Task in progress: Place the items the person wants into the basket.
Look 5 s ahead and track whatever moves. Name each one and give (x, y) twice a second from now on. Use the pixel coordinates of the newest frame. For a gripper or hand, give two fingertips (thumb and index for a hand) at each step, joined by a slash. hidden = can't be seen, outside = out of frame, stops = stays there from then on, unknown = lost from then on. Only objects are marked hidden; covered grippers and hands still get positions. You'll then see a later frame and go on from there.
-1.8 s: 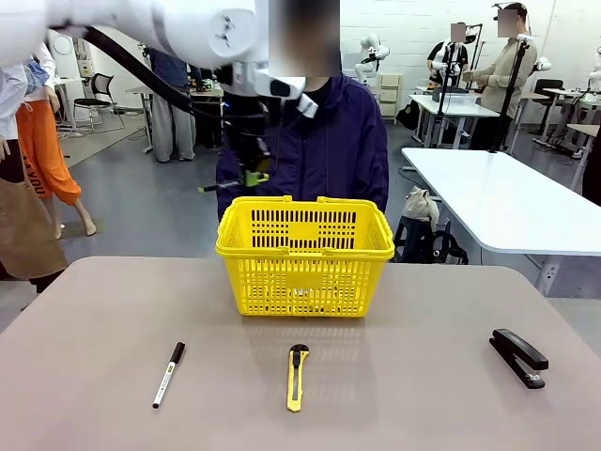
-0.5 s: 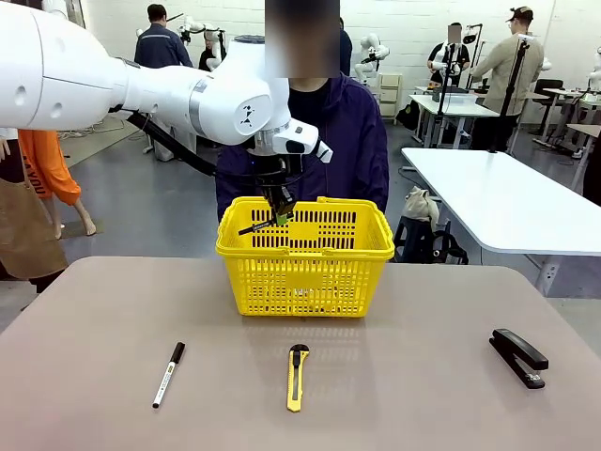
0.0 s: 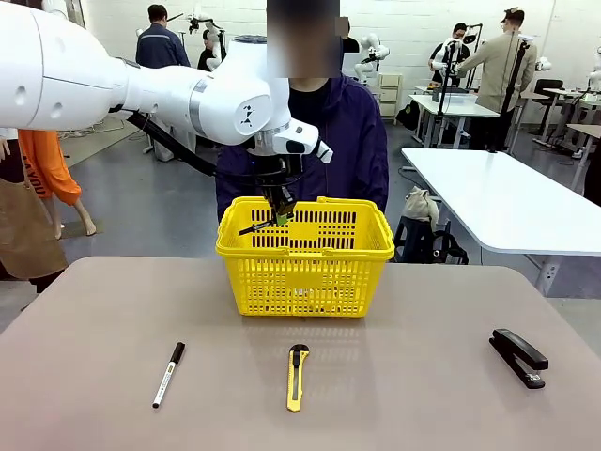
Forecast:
black pen: (266, 224) (281, 234) (282, 246) (287, 275) (289, 291) stops
robot's left gripper: (285, 225)/(282, 222) (300, 236)/(297, 233) (301, 248)/(299, 246) (306, 255)/(294, 238) (307, 254)/(295, 236) (308, 253)/(295, 234) (308, 243)/(294, 223) (278, 234)/(264, 209) (227, 262)/(212, 231) (216, 261)/(201, 231) (218, 262)/(203, 232)

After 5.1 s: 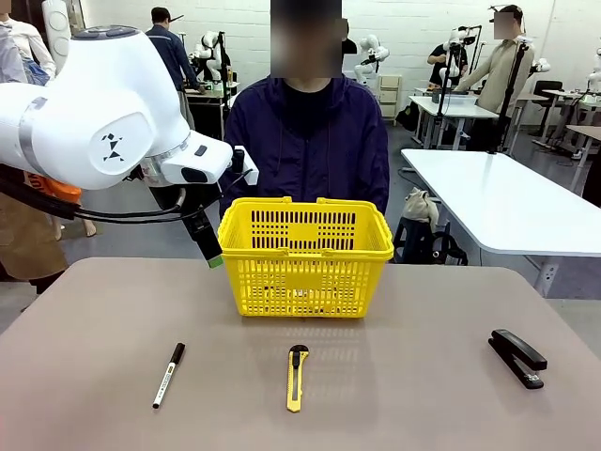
person's hand: outside outside outside outside outside outside outside (436, 188)/(450, 178) (450, 272)/(478, 289) (448, 269)/(477, 285) (446, 266)/(476, 282)
robot's left gripper: (218, 262)/(203, 232) (203, 245)/(190, 216) (62, 211)/(62, 180) outside outside outside stops

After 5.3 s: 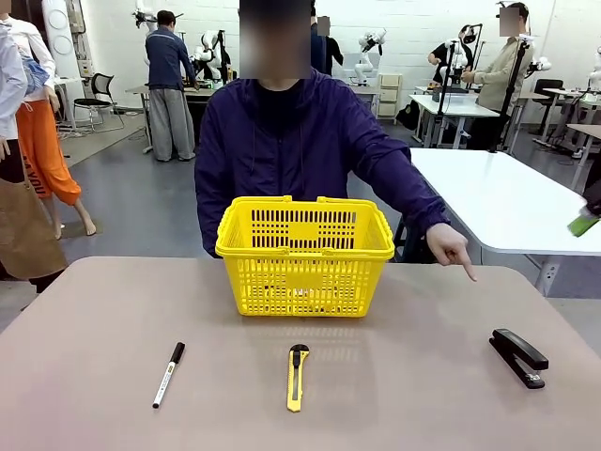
black stapler: (519, 357) (519, 357) (519, 357) (519, 357) (519, 357) (519, 357) (519, 357) (519, 357) (519, 357) (521, 359) (534, 343)
person's hand: (445, 264)/(475, 280) (452, 266)/(480, 283) (457, 268)/(483, 285) (457, 269)/(484, 287) (457, 270)/(484, 288) (455, 267)/(474, 281) (406, 257)/(414, 262) outside outside outside outside
robot's right gripper: outside/(576, 235) (598, 291)/(544, 271) (578, 319)/(526, 305) (567, 320)/(519, 310) (567, 321)/(519, 310) (558, 332)/(510, 323) (550, 342)/(503, 338) (542, 349)/(497, 346) (538, 354)/(506, 353) (529, 356)/(513, 356) (533, 351)/(517, 351)

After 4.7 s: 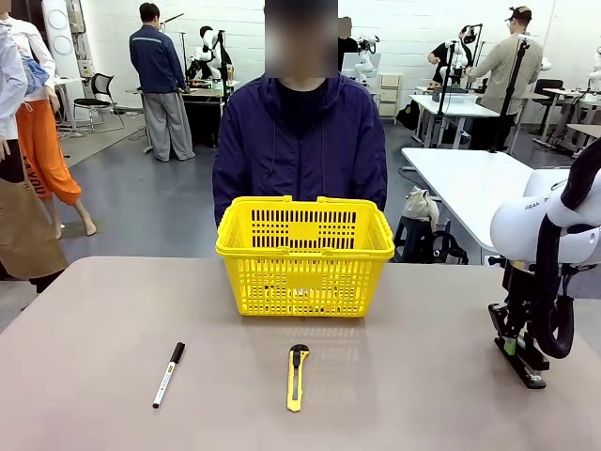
black stapler: (522, 359) (542, 332) (561, 257) (563, 244) (562, 244) (542, 237) (437, 199) (357, 184) (327, 195) (324, 204) (324, 206)
robot's right gripper: (527, 356)/(515, 356) (548, 330)/(531, 329) (577, 240)/(554, 236) (573, 240)/(550, 235) (573, 238)/(551, 234) (558, 230)/(537, 226) (430, 185)/(414, 187) (360, 177)/(348, 182) (331, 186)/(320, 191) (327, 201)/(317, 205) (327, 201)/(317, 204)

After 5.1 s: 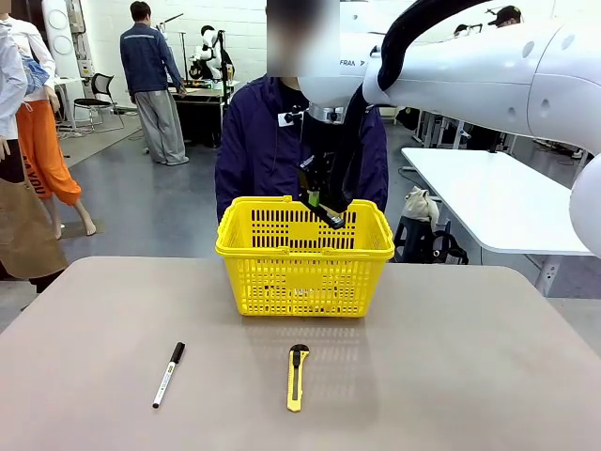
black stapler: (324, 206) (317, 231) (313, 249) (307, 271) (304, 277) stops
robot's right gripper: (327, 202)/(317, 205) (321, 229)/(312, 233) (316, 245)/(308, 250) (319, 252)/(306, 259) (322, 243)/(300, 255) (331, 220)/(307, 233) (365, 196)/(333, 210) (421, 241)/(381, 254) (460, 262)/(419, 273) stops

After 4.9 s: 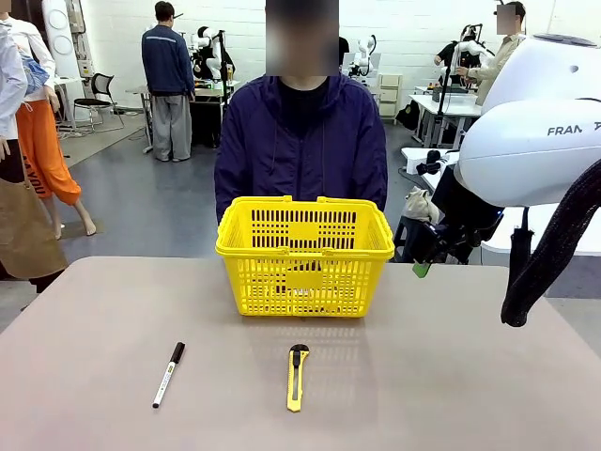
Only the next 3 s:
robot's right gripper: (459, 262)/(419, 273) (459, 262)/(419, 273) (459, 262)/(419, 273) (531, 227)/(496, 239) outside outside outside

